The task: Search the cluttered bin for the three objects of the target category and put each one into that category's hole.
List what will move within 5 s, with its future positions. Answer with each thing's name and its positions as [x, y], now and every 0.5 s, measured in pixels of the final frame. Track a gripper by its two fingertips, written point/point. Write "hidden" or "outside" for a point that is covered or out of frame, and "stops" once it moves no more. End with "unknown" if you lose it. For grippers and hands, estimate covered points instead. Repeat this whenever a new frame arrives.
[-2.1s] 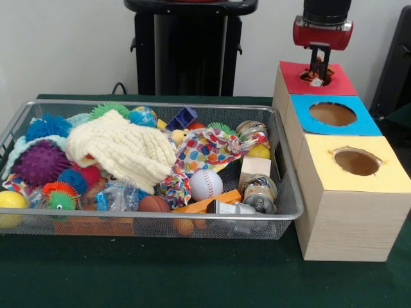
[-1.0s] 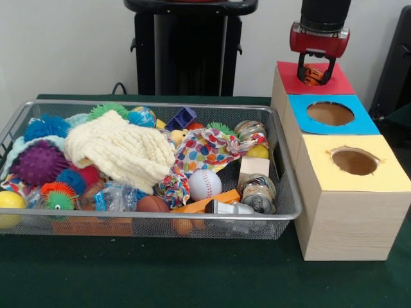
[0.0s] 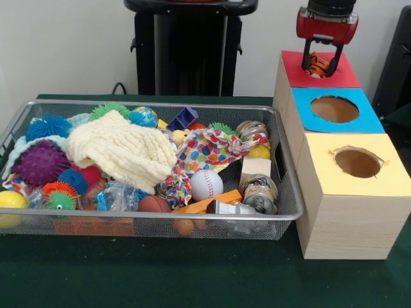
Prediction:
orange plush tiger: [319, 67] [318, 68] [318, 70] [318, 71] [316, 71] [314, 73] [314, 70] [320, 64] [320, 64] [316, 70] [313, 75]
gripper: [323, 74]/[304, 71] [322, 76]/[303, 73] [305, 75]/[305, 75] [304, 75]/[304, 75] [306, 76]/[305, 76] [320, 79]/[301, 76] [319, 79]/[300, 77] [328, 69]/[308, 66] [326, 70]/[307, 67] [321, 76]/[302, 73] [316, 83]/[298, 81]

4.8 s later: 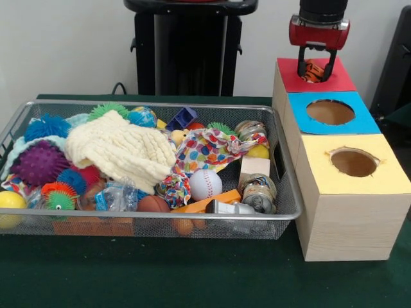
orange plush tiger: [313, 73] [313, 77] [313, 77] [311, 73] [306, 65] [305, 71] [313, 71] [322, 59] [326, 52] [324, 51] [320, 49]
gripper: [319, 80]/[300, 77] [301, 84]/[301, 84] [301, 85]/[301, 85] [301, 76]/[301, 76] [289, 70]/[289, 70] [292, 75]/[292, 75] [301, 80]/[301, 80] [309, 61]/[309, 61] [316, 56]/[316, 56] [309, 62]/[309, 62] [304, 60]/[304, 60]

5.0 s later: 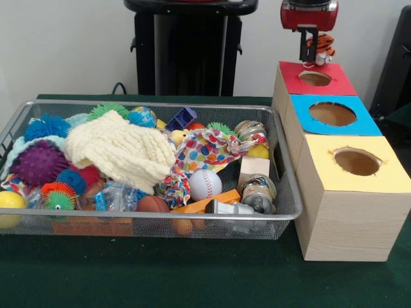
orange plush tiger: [320, 49] [323, 49] [332, 52] [332, 58] [328, 63] [327, 66] [322, 69] hidden hidden hidden hidden
gripper: [304, 59]/[304, 59] [311, 56]/[311, 56] [320, 64]/[320, 64] [314, 73]/[314, 73] [312, 76]/[312, 76] [311, 77]/[311, 77] [319, 79]/[309, 78] [323, 78]/[301, 75] [317, 73]/[296, 69] [304, 59]/[282, 55] [258, 74]/[236, 68]

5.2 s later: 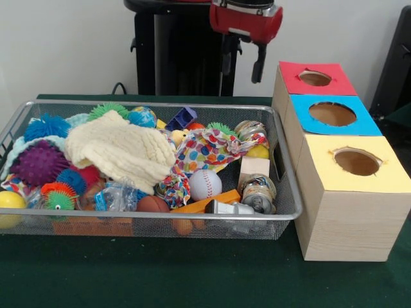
small yellow plush animal: [180, 138] [180, 138] [180, 138] [180, 138] [180, 138] [180, 138] [180, 138] [180, 138] [180, 138] [181, 145] [182, 148]
gripper: [244, 81]/[221, 74] [235, 90]/[212, 83] [228, 103]/[204, 96] [217, 103]/[193, 95] [206, 109]/[183, 101] [191, 127]/[168, 119] [193, 130]/[171, 122] [197, 127]/[176, 120] [198, 139]/[177, 132] [200, 148]/[180, 141] [200, 151]/[180, 144]

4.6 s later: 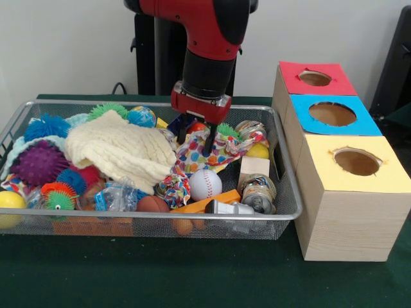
polka-dot wrapping paper: [213, 151] [213, 151] [213, 147] [209, 146] [209, 146] [206, 144] [203, 144] [206, 143] [214, 129] [223, 114] [229, 115]
small yellow plush animal: [182, 148] [182, 148] [182, 143] [180, 144] [181, 145] [184, 146] hidden hidden [201, 109] [206, 104] hidden
gripper: [200, 150]/[181, 143] [200, 150]/[180, 144] [199, 141]/[179, 135] [194, 145]/[175, 139] [194, 147]/[175, 140] [185, 146]/[185, 146] [185, 149]/[185, 149] [185, 148]/[185, 148] [200, 121]/[200, 121] [211, 99]/[211, 99] [218, 105]/[218, 105]

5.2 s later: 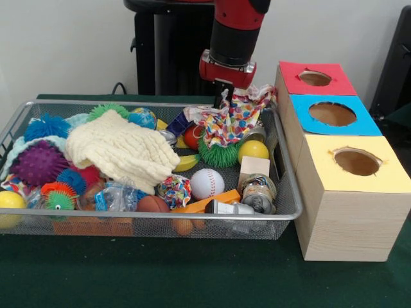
polka-dot wrapping paper: [231, 117] [226, 120] [220, 124] [212, 120] [206, 108] [197, 106] [182, 108] [163, 107] [131, 105] [117, 106] [116, 128]
small yellow plush animal: hidden hidden hidden [194, 115] [189, 100] [180, 96] [164, 97] [146, 95] [112, 92] [98, 92] hidden
gripper: [218, 111]/[218, 111] [213, 117]/[213, 117] [206, 119]/[206, 119] [198, 110]/[198, 110] [195, 88]/[195, 88] [188, 91]/[188, 91] [173, 95]/[173, 95] [155, 92]/[155, 92] [124, 90]/[124, 90] [104, 88]/[103, 88] [111, 96]/[87, 86]

